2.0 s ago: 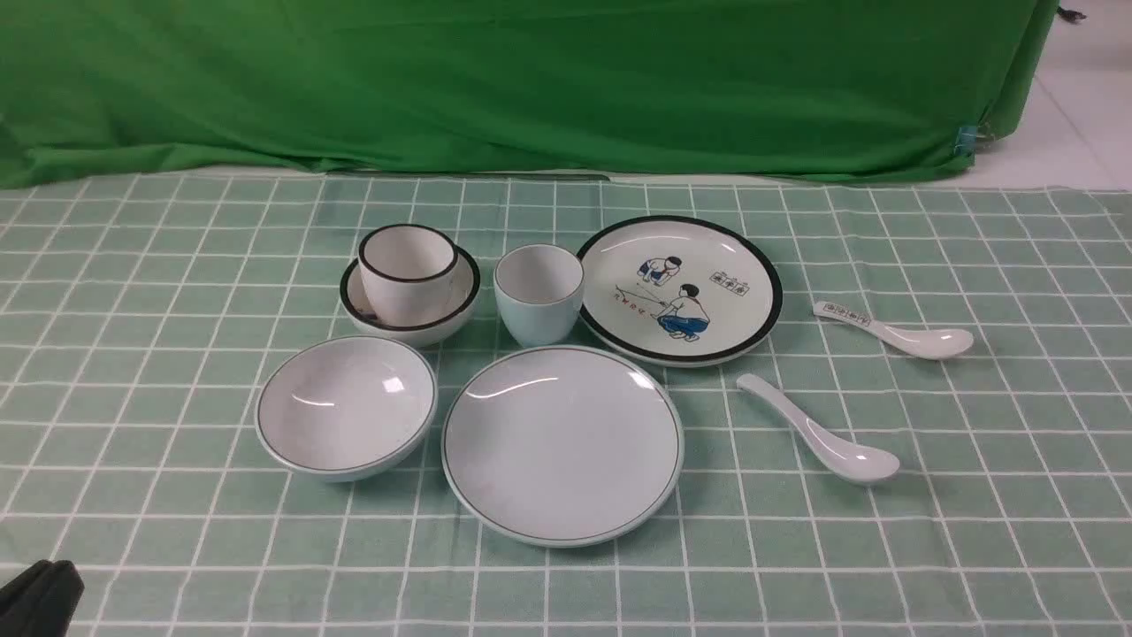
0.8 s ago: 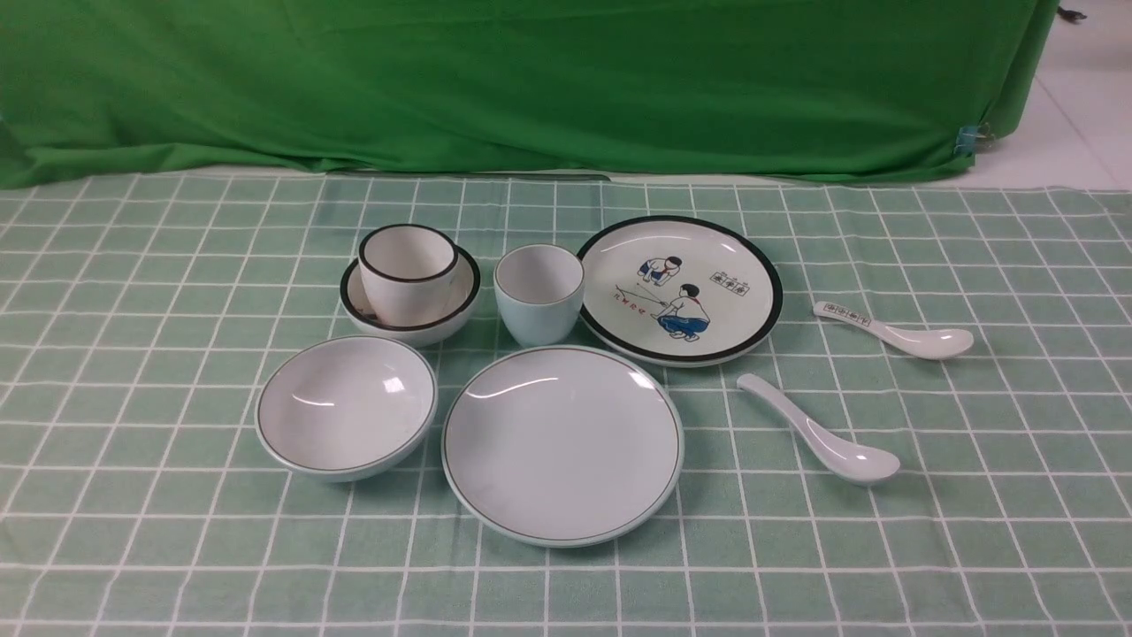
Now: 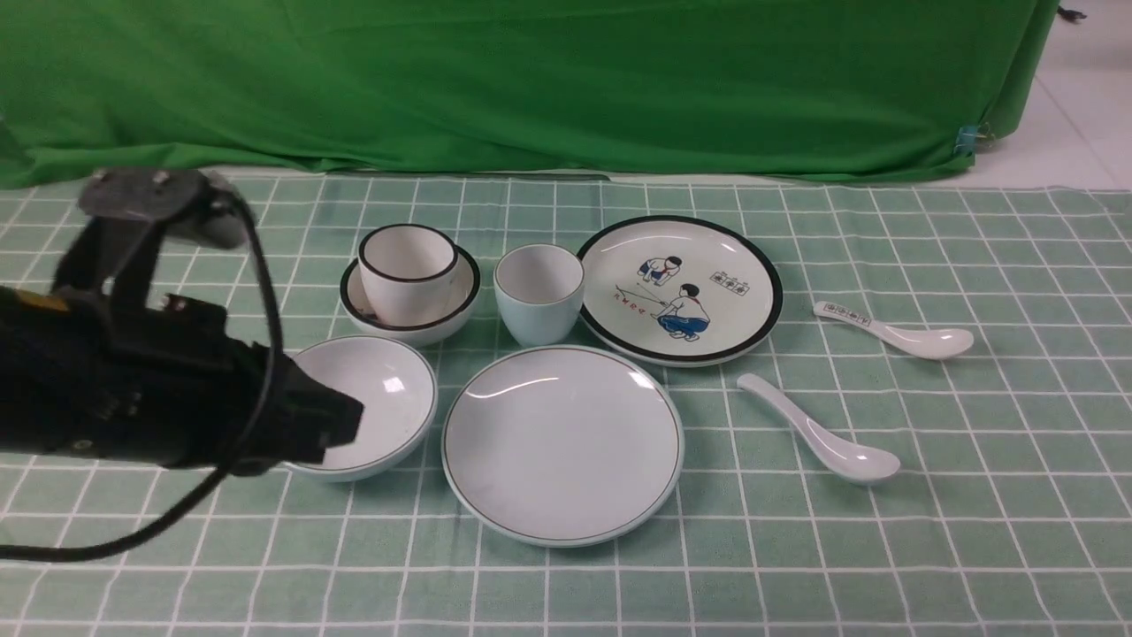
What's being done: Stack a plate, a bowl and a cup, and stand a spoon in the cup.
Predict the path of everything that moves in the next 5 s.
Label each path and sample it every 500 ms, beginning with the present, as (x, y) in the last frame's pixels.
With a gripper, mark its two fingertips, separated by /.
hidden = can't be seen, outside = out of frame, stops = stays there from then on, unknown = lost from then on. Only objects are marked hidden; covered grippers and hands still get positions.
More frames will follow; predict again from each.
pale blue bowl: (347, 409) (347, 409) (347, 409) (347, 409) (366, 424) (483, 420) (562, 419) (566, 430) stops
robot's left gripper: (332, 413)/(334, 414) (398, 498)/(400, 500) (386, 445)/(402, 471) (386, 422)/(405, 473) (387, 476)/(389, 480) (556, 469)/(557, 473) (597, 482)/(598, 486) (599, 450)/(623, 502) (570, 326)/(572, 328) (518, 259)/(538, 300) (549, 262)/(562, 305)
robot's right gripper: outside outside (1106, 431)/(1130, 410) (1040, 520)/(1062, 498) (1036, 531)/(1058, 509) (1035, 520)/(1056, 498) (1035, 523)/(1056, 501) (1022, 533)/(1069, 491) (1024, 521)/(1064, 485) (1029, 525)/(1061, 494) (1030, 530)/(1062, 499)

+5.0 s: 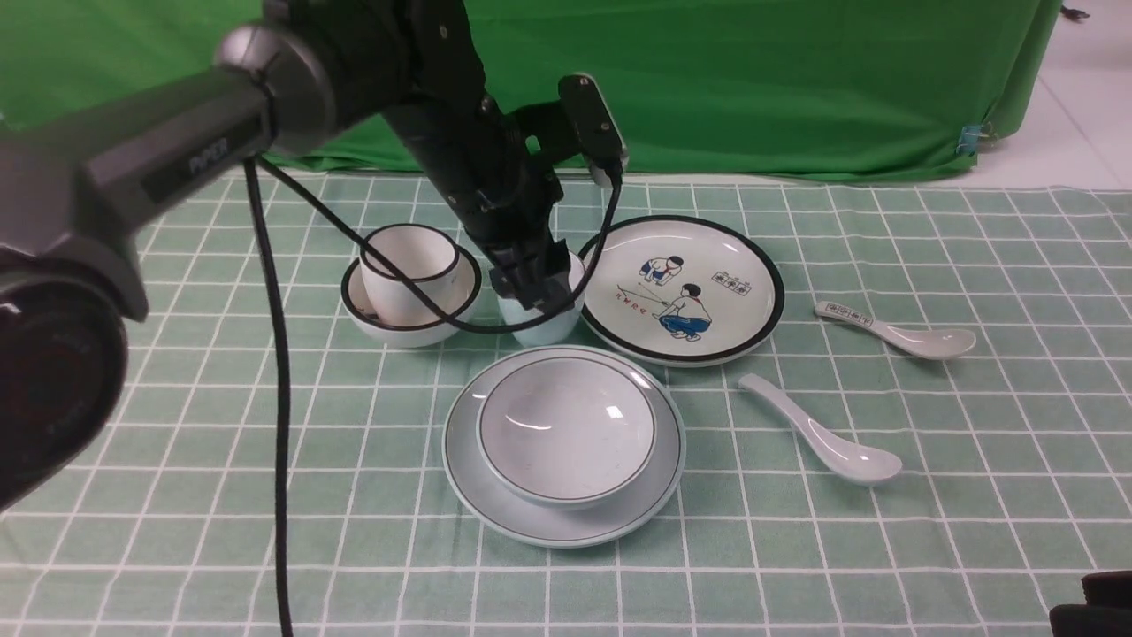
pale blue cup: (540, 294) (540, 294) (557, 276) (561, 384) (562, 391) stops
plain white ceramic spoon: (824, 434) (824, 434) (824, 434) (824, 434) (824, 434) (824, 434) (824, 434) (825, 436) (832, 446) (740, 397) (561, 305)
robot's left gripper: (549, 262)/(562, 305) (543, 302)/(547, 318) (577, 291)/(578, 295) (578, 413)/(579, 417) (584, 421)/(587, 433) (571, 375)/(588, 424) (440, 387)/(440, 388) (325, 444)/(327, 445) (332, 458)/(333, 460) (324, 494)/(325, 496) (323, 498)/(324, 500)
robot's right gripper: (1030, 530)/(1062, 499) (1030, 529)/(1062, 499) (1034, 524)/(1066, 493) (1035, 522)/(1067, 491) (1034, 522)/(1069, 490) (932, 478)/(979, 441) (776, 364)/(810, 337) (728, 370)/(764, 344) (728, 379)/(740, 369) (639, 270)/(659, 259) (502, 226)/(526, 213)

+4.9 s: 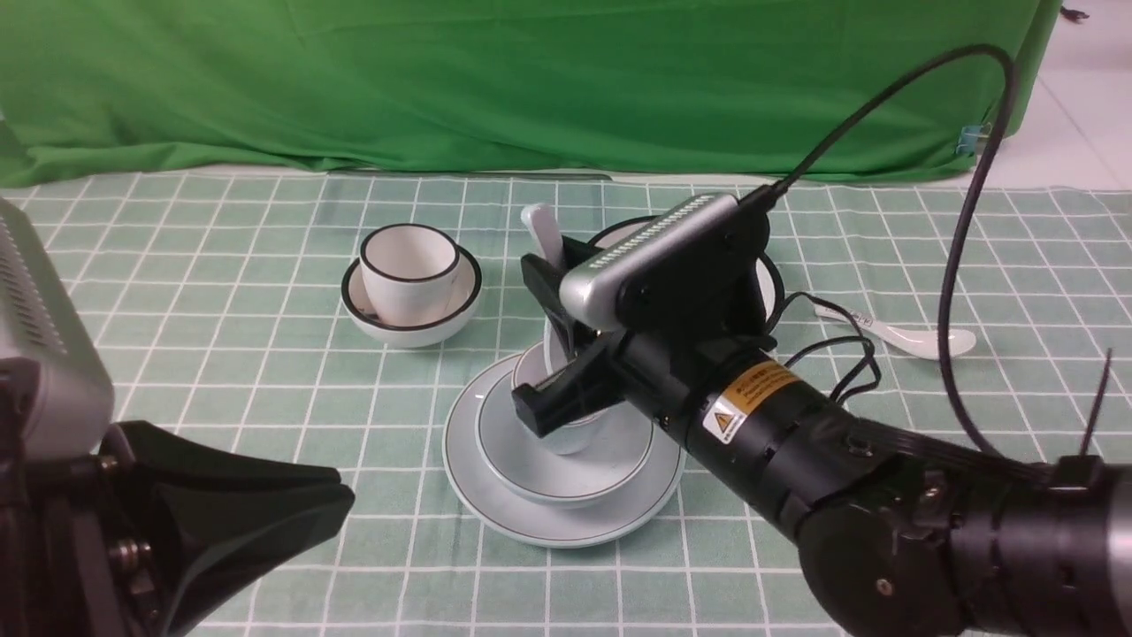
plain white ceramic spoon: (561, 303) (564, 315) (555, 350) stops
robot's left gripper: (323, 498)/(324, 500) (323, 498)/(324, 500) (323, 498)/(324, 500) (296, 434)/(297, 436) (191, 516)/(193, 517) outside outside outside outside outside (8, 533)/(10, 533)
robot's right gripper: (508, 218)/(534, 204) (505, 228)/(527, 218) (489, 273)/(526, 254) (540, 240)/(585, 213) (805, 478)/(809, 474) (855, 506)/(863, 497) (1116, 500)/(1119, 499) outside outside stops

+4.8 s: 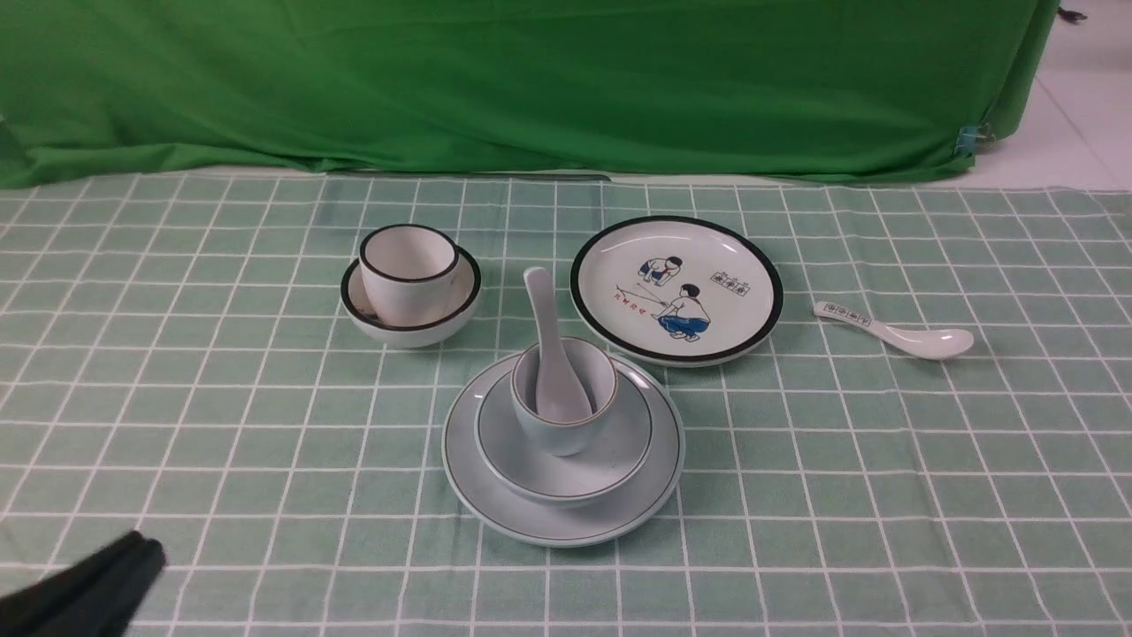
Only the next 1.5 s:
robot's left gripper: (159, 566)/(161, 568) outside/(1, 597) stops

